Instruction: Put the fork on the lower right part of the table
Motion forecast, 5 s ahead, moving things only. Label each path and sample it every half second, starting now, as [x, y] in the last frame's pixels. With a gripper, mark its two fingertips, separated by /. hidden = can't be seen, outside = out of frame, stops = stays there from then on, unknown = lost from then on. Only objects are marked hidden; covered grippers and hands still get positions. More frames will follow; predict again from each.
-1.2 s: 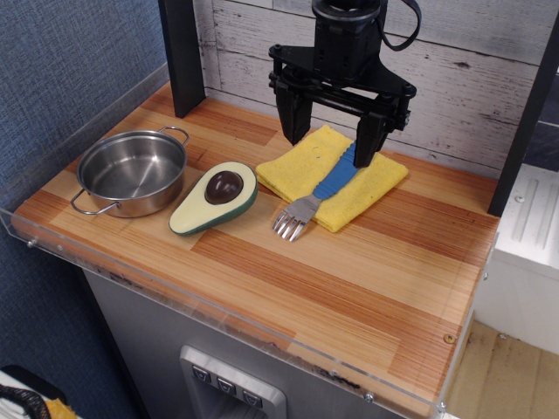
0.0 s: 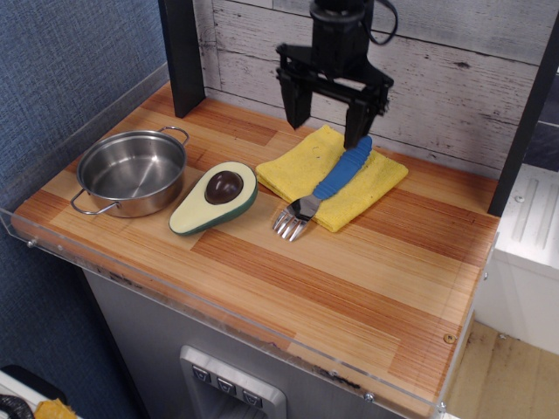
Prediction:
blue-handled fork: [324, 188] [324, 188] [324, 188] [324, 188] [324, 188] [323, 190] [320, 176] [329, 177] [339, 220] [337, 273] [360, 264]
black robot gripper: [295, 128]/[350, 148] [301, 139]/[354, 159] [310, 145]/[361, 165] [321, 146]/[372, 165] [330, 152]/[375, 169] [334, 160]/[368, 174] [333, 145]/[363, 155] [338, 144]/[372, 151] [343, 183]/[381, 191] [342, 227]/[380, 238] [365, 220]/[403, 231]

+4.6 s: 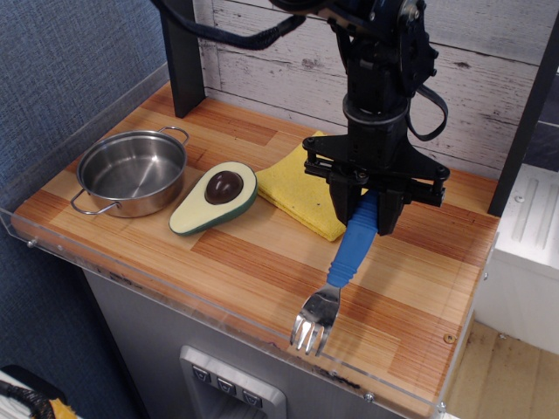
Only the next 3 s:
blue-handled fork: [341, 271] [365, 263] [372, 278] [371, 294] stops
black robot gripper: [345, 224]/[384, 235] [370, 219]/[408, 230] [376, 236]/[414, 245] [361, 251]/[422, 269] [339, 215]/[409, 235] [316, 166]/[390, 186] [301, 137]/[379, 156]

